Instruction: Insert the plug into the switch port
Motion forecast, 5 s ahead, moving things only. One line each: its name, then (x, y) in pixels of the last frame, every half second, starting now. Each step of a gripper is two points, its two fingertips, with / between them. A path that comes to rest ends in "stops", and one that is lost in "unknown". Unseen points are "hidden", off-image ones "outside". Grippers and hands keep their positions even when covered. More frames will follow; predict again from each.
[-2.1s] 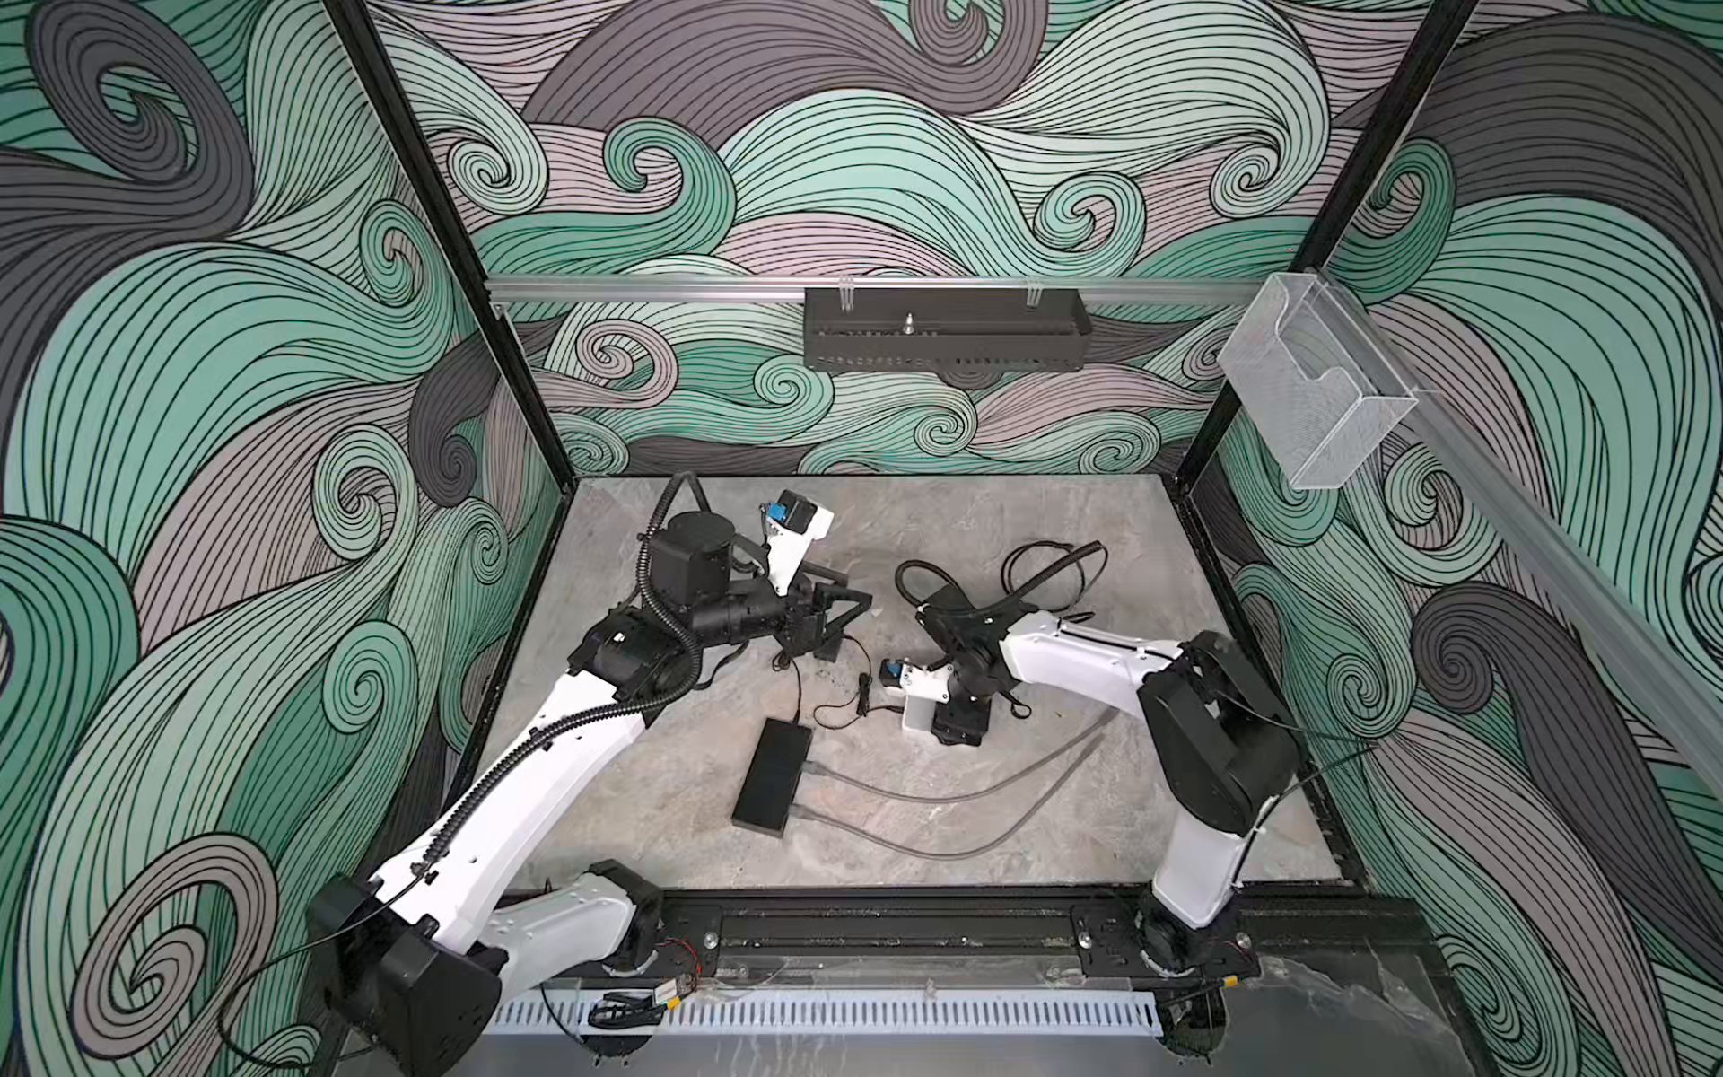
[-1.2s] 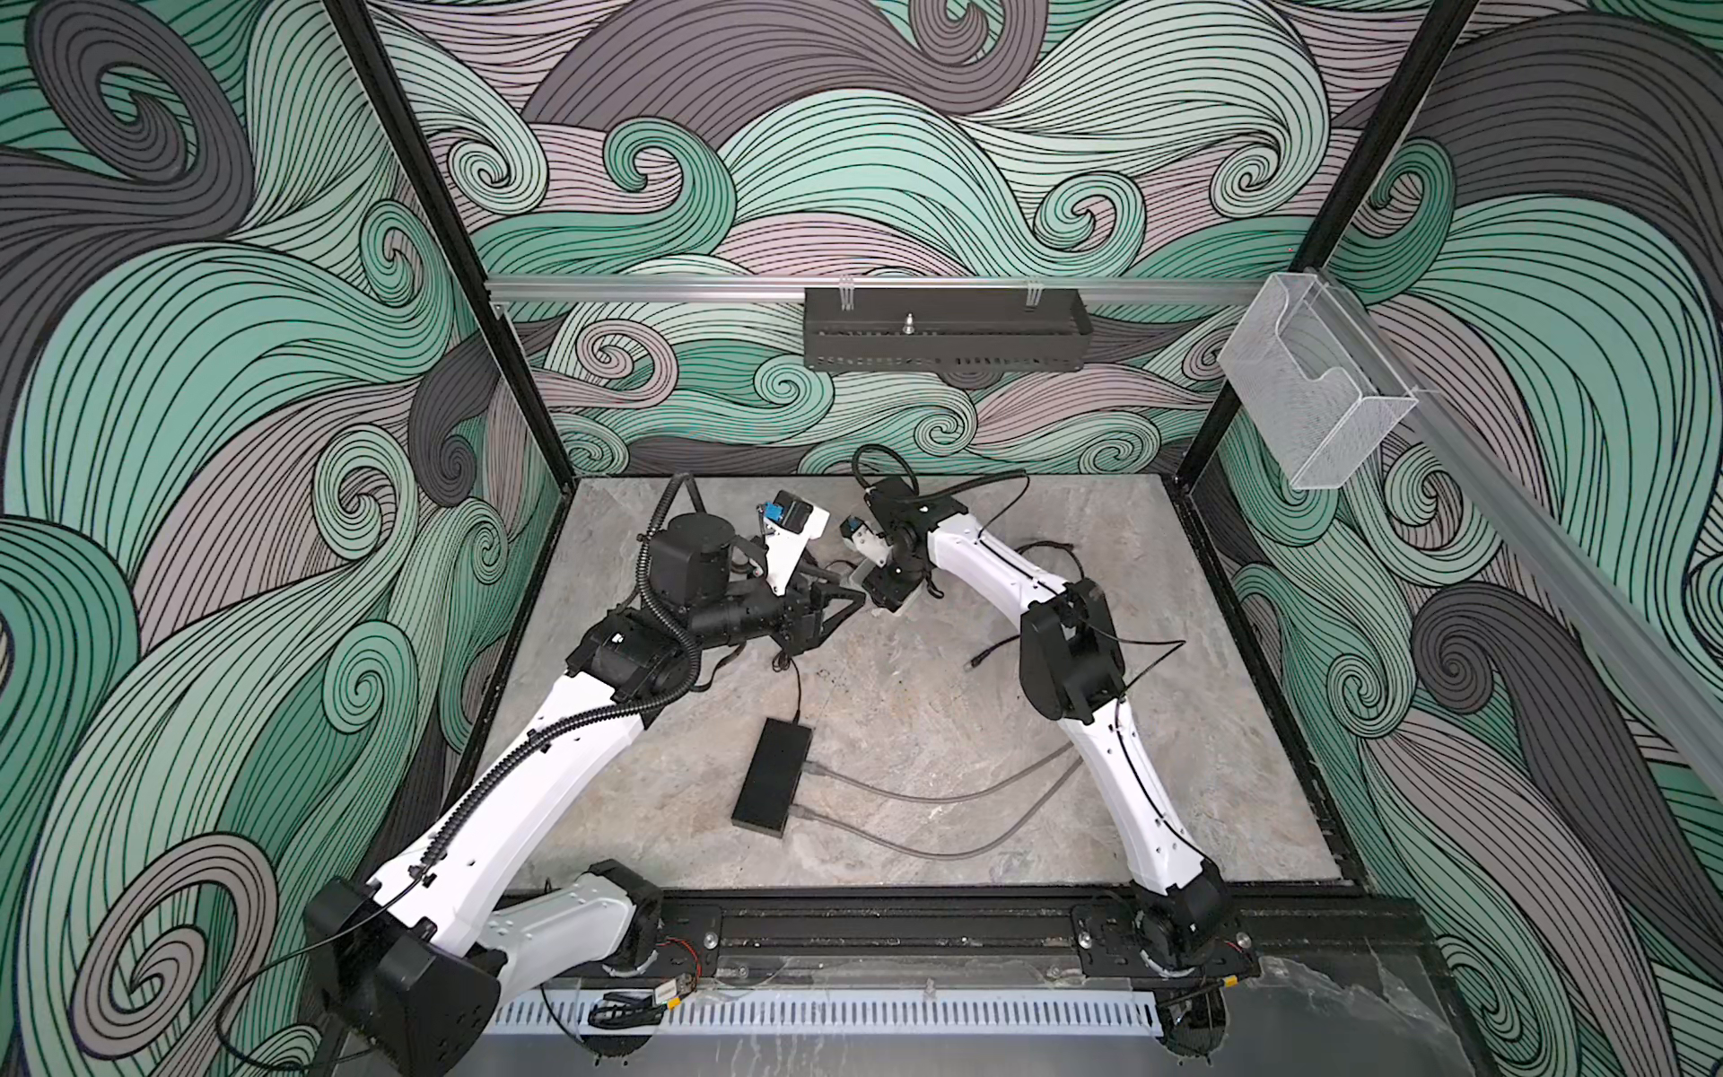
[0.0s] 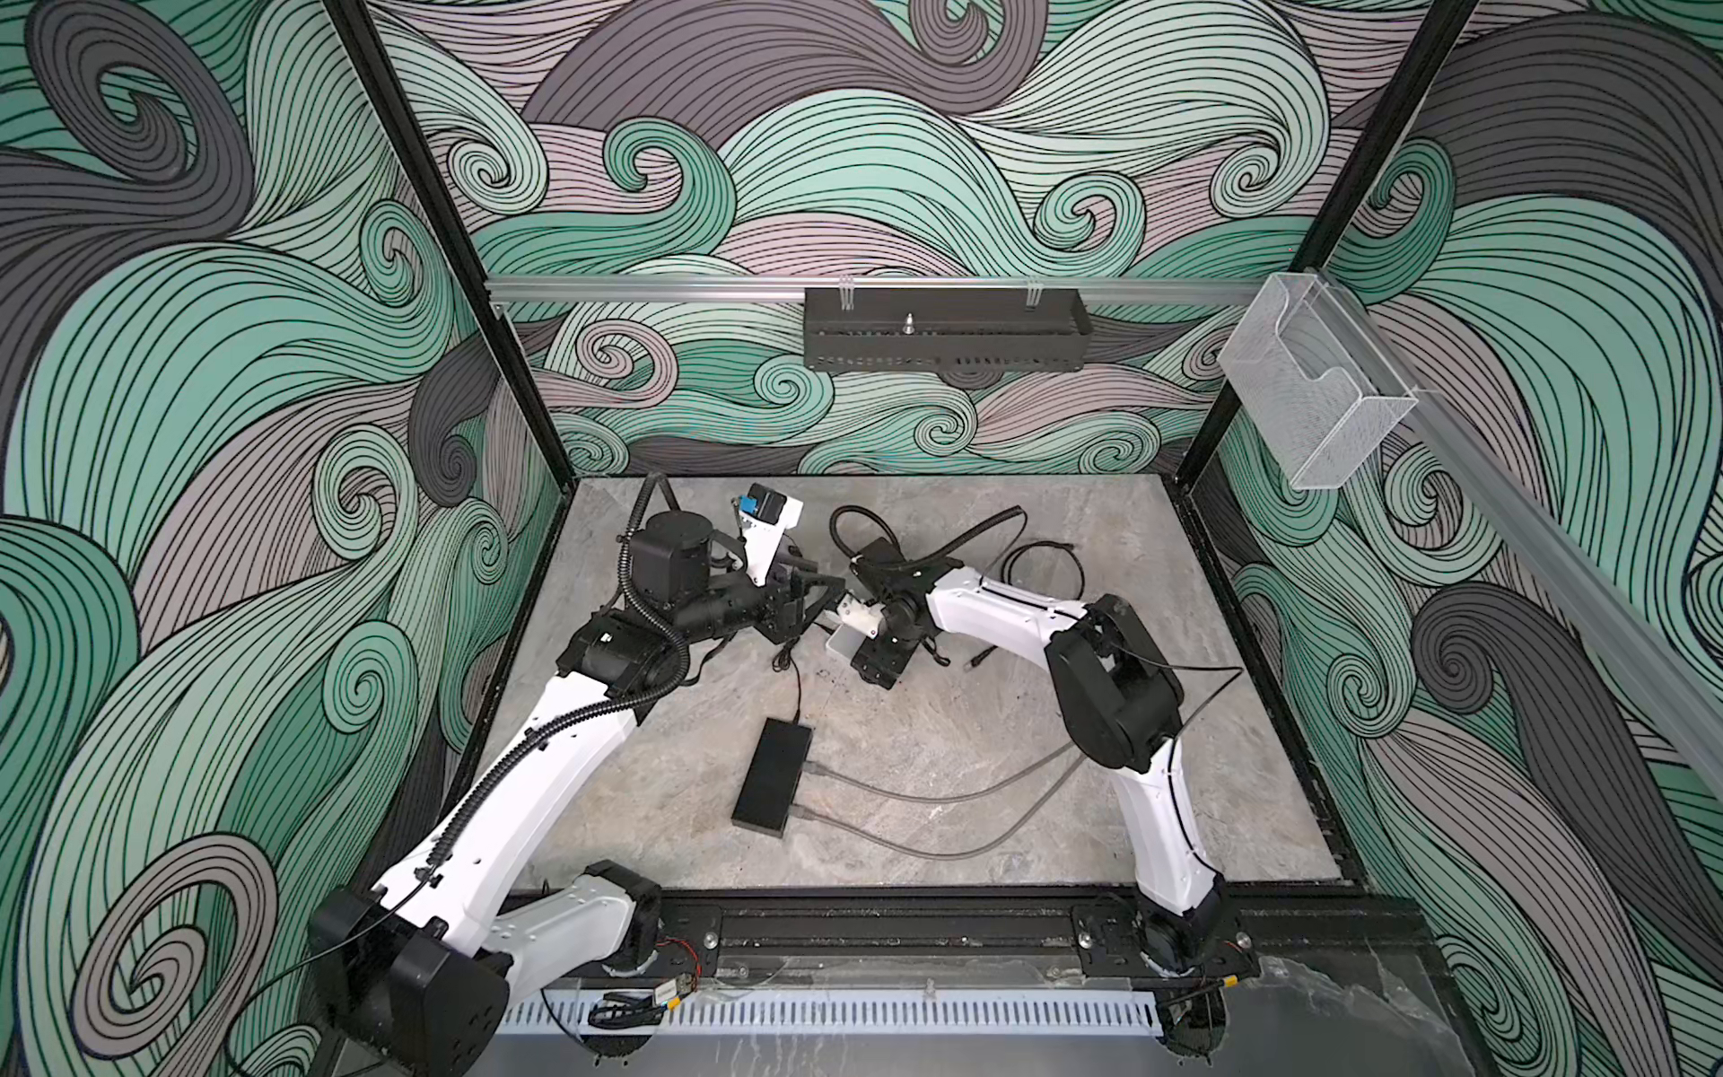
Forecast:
robot's left gripper: (816, 568)/(842, 583) (821, 566)/(845, 580) (804, 561)/(829, 569) (800, 557)/(825, 565) stops
robot's right gripper: (869, 677)/(894, 636) (895, 626)/(930, 595) (845, 664)/(880, 622) (847, 655)/(877, 629) (850, 643)/(889, 624) (843, 624)/(898, 628) (877, 583)/(940, 567) (909, 589)/(970, 591) (944, 539)/(1004, 546) (917, 552)/(967, 563) (832, 644)/(864, 631)

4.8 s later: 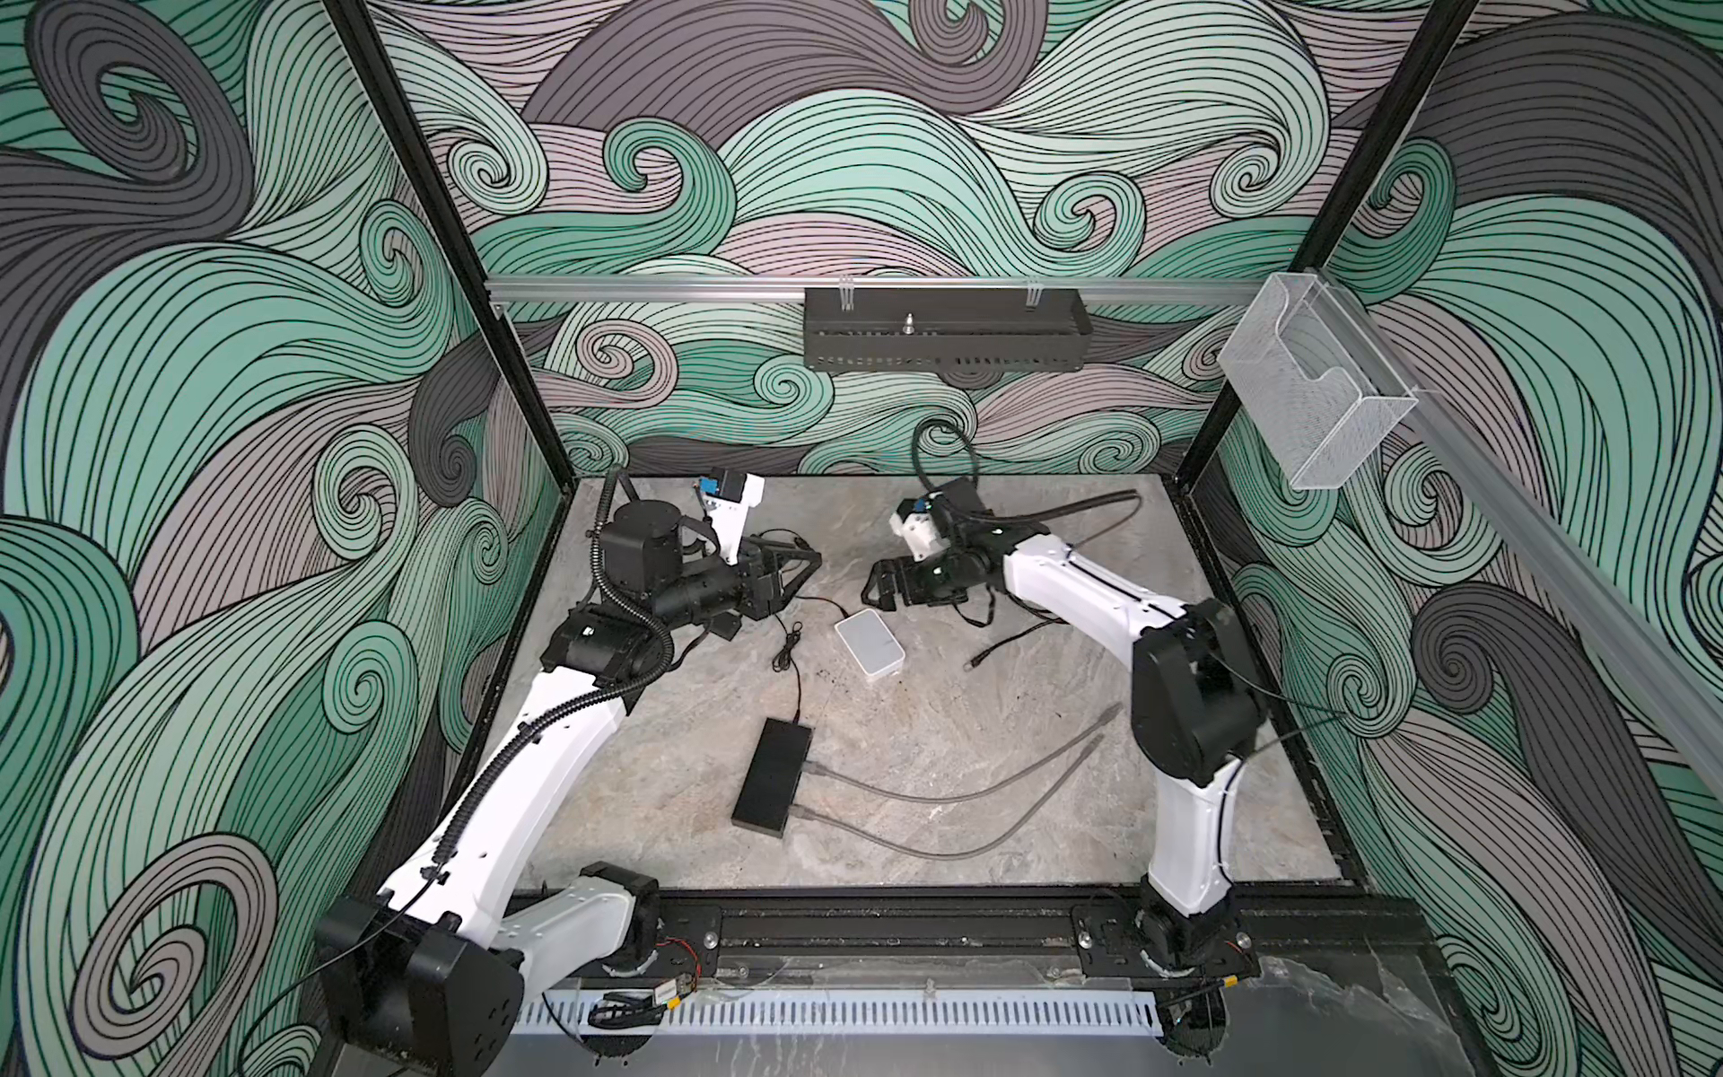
coiled black ethernet cable: (1034, 592) (1034, 592) (1034, 592) (1034, 592) (1034, 592) (1034, 592) (1034, 592) (1034, 592) (1038, 592) (1040, 615) (1031, 661)
black power adapter with thin cord: (781, 598) (782, 591) (783, 584) (787, 574) (802, 555) stops
robot's left gripper: (793, 549)/(817, 557) (793, 549)/(817, 557) (794, 548)/(818, 557) (794, 548)/(818, 556) (793, 548)/(818, 556) (793, 548)/(817, 556) (793, 547)/(817, 556) (793, 548)/(817, 558) (795, 549)/(819, 559) (823, 571)/(843, 589) (904, 670)/(911, 713)
robot's right gripper: (864, 599)/(915, 594) (839, 653)/(887, 627) (852, 666)/(899, 639) (861, 656)/(902, 648) (871, 648)/(909, 668) (854, 652)/(905, 679) (909, 626)/(961, 634) (995, 645)/(1021, 666) (994, 639)/(1002, 646) (1009, 617)/(1012, 619) (1013, 647)/(1014, 649)

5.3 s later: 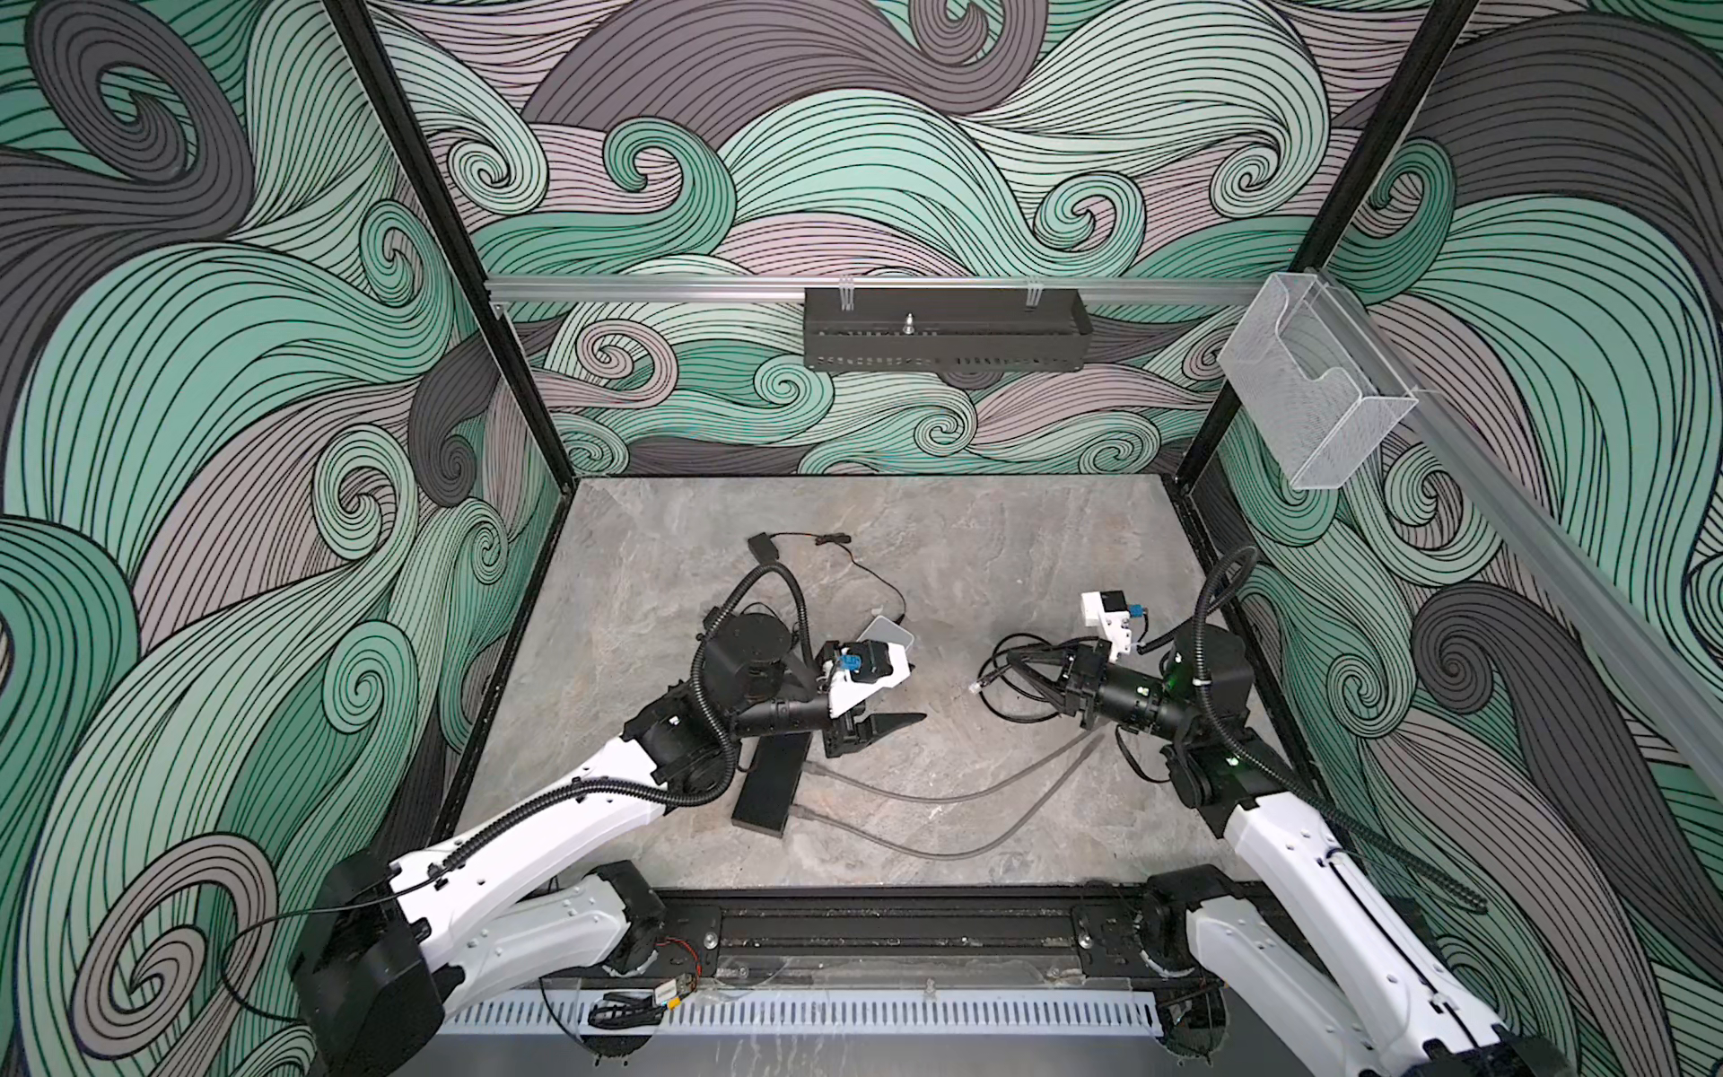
coiled black ethernet cable: (1023, 679) (1013, 680) (1004, 681) (999, 680) (995, 679) (993, 679) (993, 685) (998, 727) (1005, 784) (1006, 803) (1004, 808)
robot's left gripper: (911, 668)/(922, 713) (901, 651)/(919, 688) (910, 650)/(927, 682) (912, 650)/(929, 681) (917, 656)/(928, 679) (920, 667)/(923, 674) (919, 665)/(922, 672) (916, 685)/(917, 693) (932, 735)/(931, 742) (933, 742)/(932, 750) (934, 754)/(933, 762)
robot's right gripper: (1010, 655)/(1010, 657) (997, 661)/(997, 663) (973, 653)/(973, 656) (961, 646)/(961, 649) (954, 649)/(954, 651) (955, 648)/(955, 650) (939, 637)/(947, 660) (979, 730)/(990, 713) (1001, 766)/(1010, 722) (975, 792)/(980, 748) (964, 768)/(969, 735)

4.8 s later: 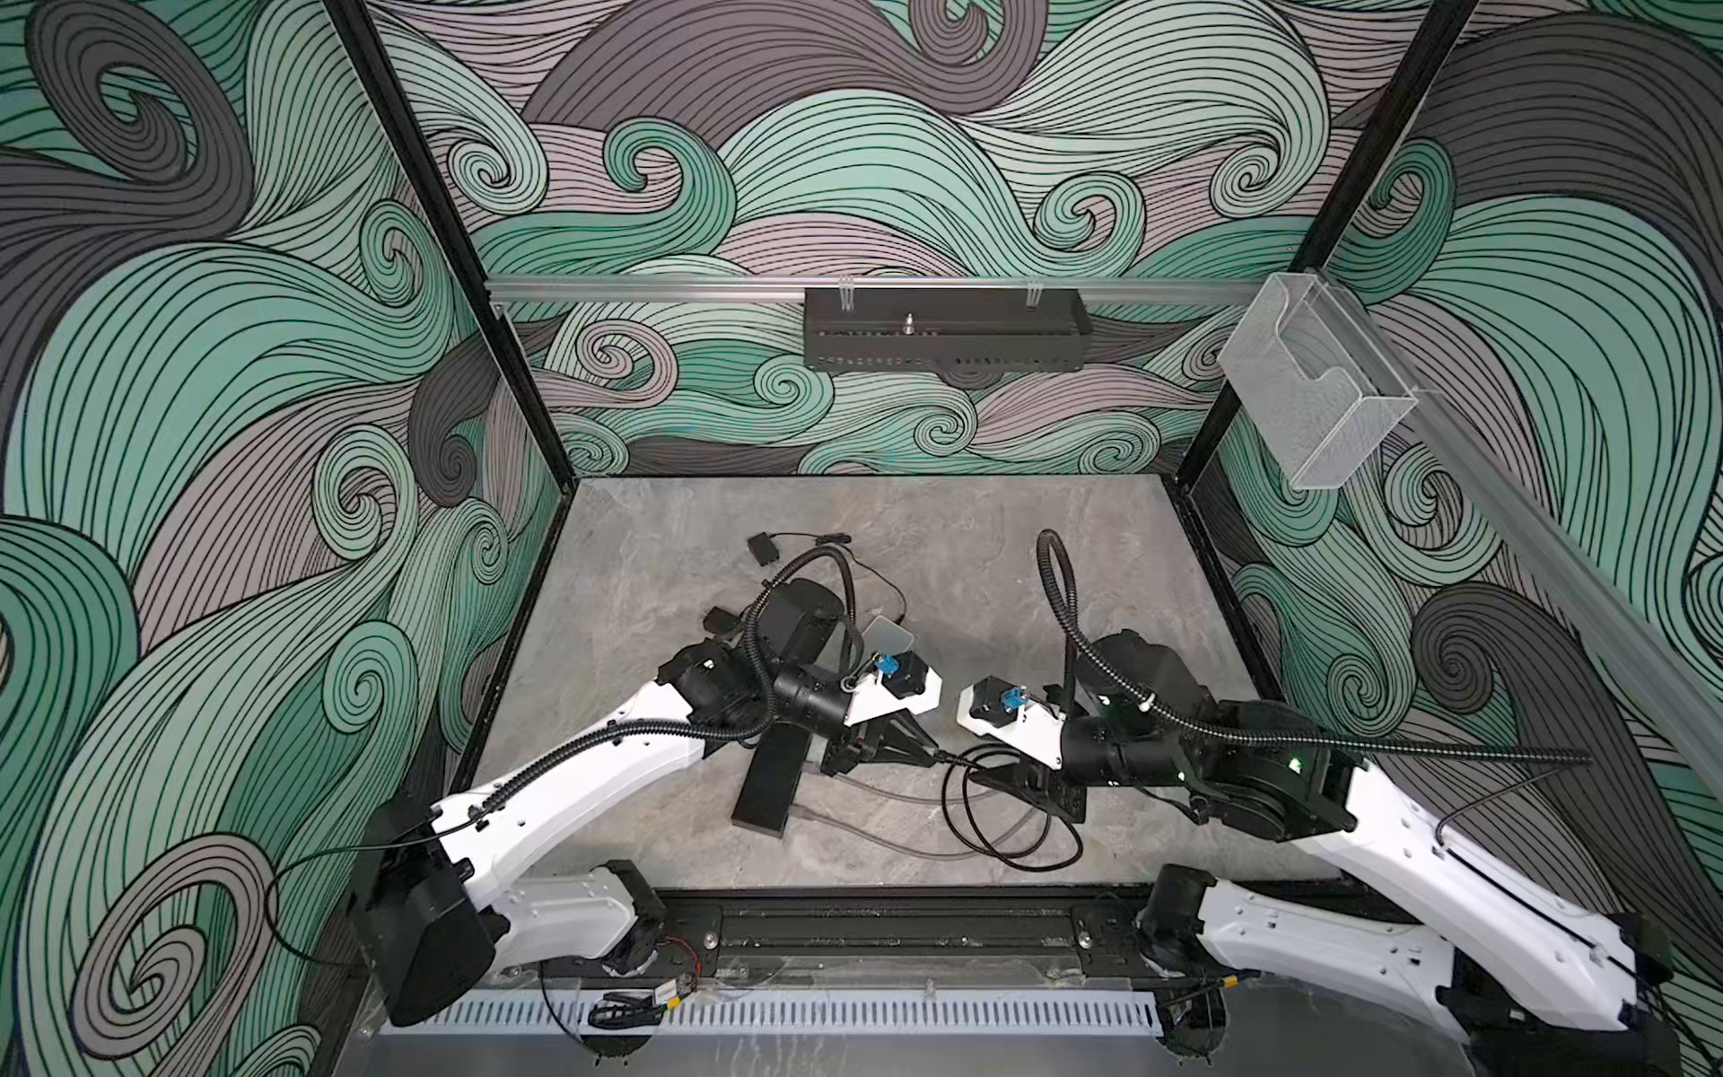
coiled black ethernet cable: (1004, 808) (1004, 808) (1004, 808) (1004, 808) (1004, 809) (1004, 810) (1004, 810) (1004, 810) (1023, 684) (1039, 660) (1032, 679)
robot's left gripper: (934, 752)/(933, 760) (934, 754)/(933, 762) (933, 756)/(932, 764) (933, 756)/(932, 764) (933, 756)/(932, 764) (933, 756)/(932, 764) (933, 757)/(932, 764) (937, 712)/(934, 770) (841, 580)/(889, 624) (810, 578)/(864, 598) (831, 605)/(861, 606)
robot's right gripper: (970, 777)/(977, 736) (959, 773)/(964, 742) (958, 781)/(961, 752) (957, 782)/(962, 744) (961, 783)/(965, 748) (955, 779)/(959, 755) (955, 778)/(957, 759) (956, 767)/(957, 761) (1006, 548)/(1010, 543) (970, 610)/(973, 606) (932, 667)/(934, 663)

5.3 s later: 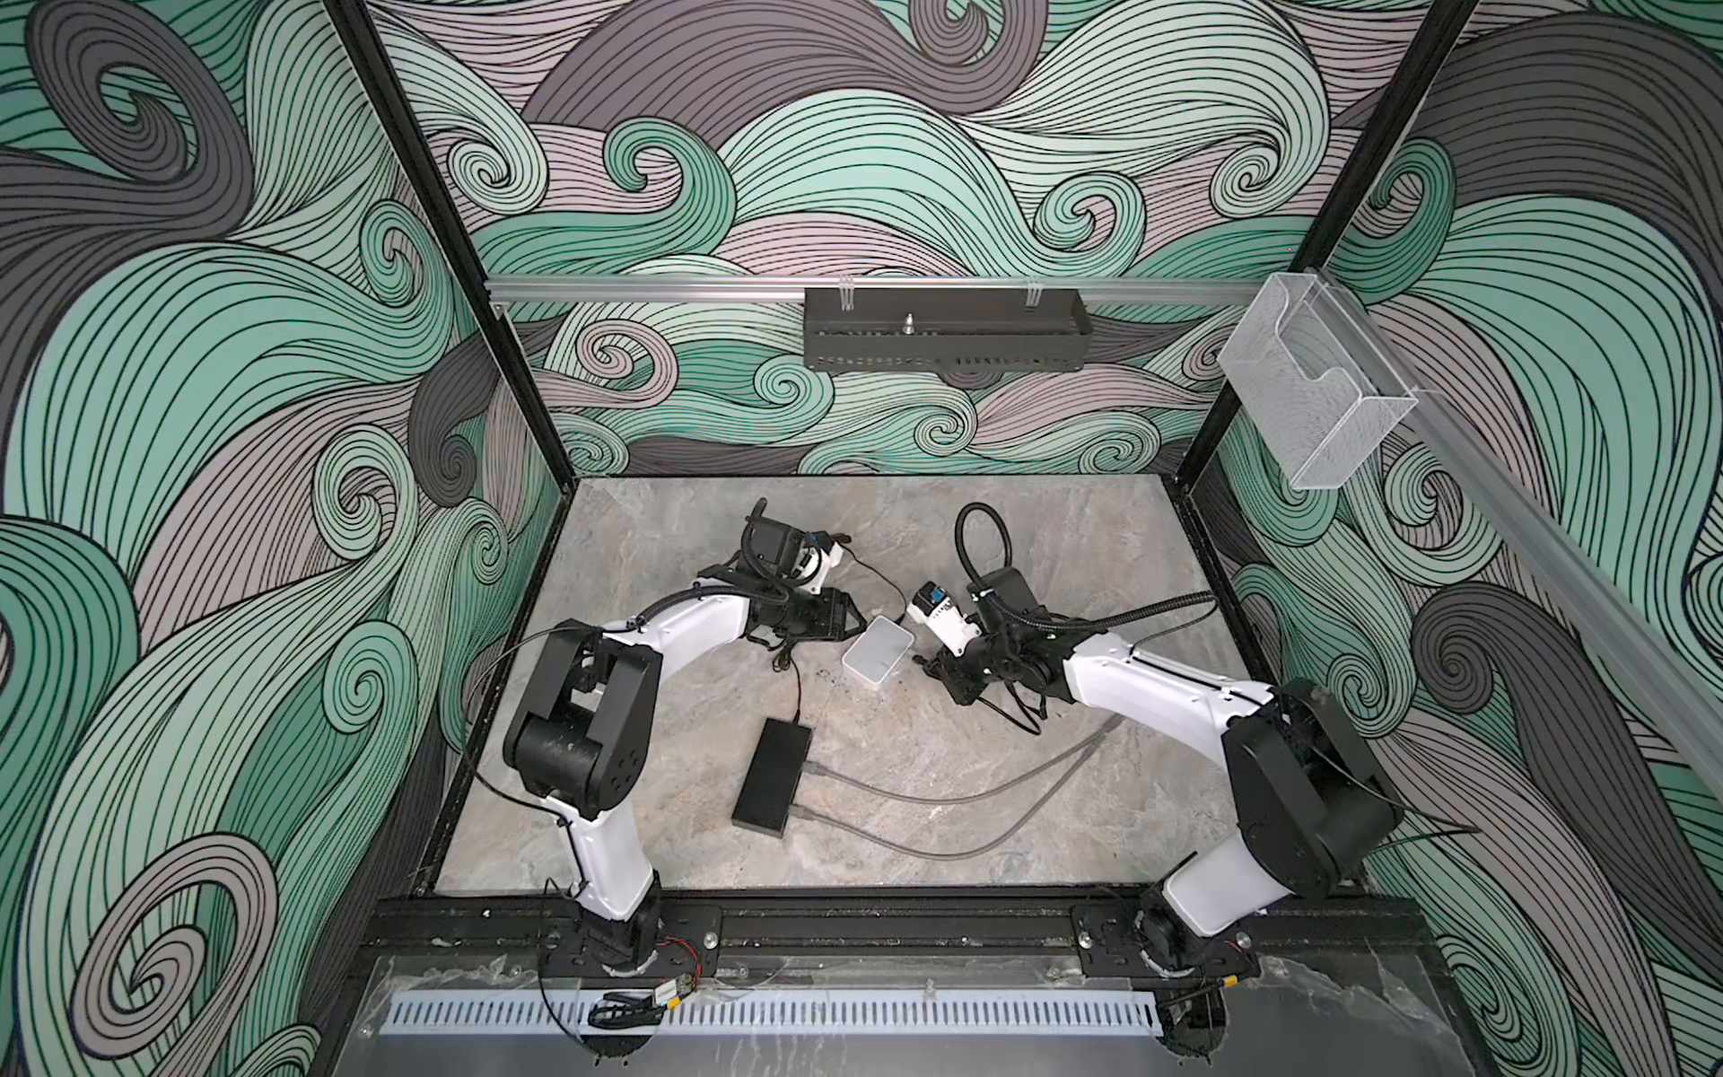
robot's left gripper: (840, 626)/(865, 626) (842, 641)/(866, 640) (859, 602)/(884, 603) (876, 617)/(900, 617) (880, 625)/(904, 626) (865, 637)/(890, 637) stops
robot's right gripper: (927, 670)/(929, 667) (919, 704)/(922, 702) (924, 694)/(927, 692) (911, 693)/(915, 691) stops

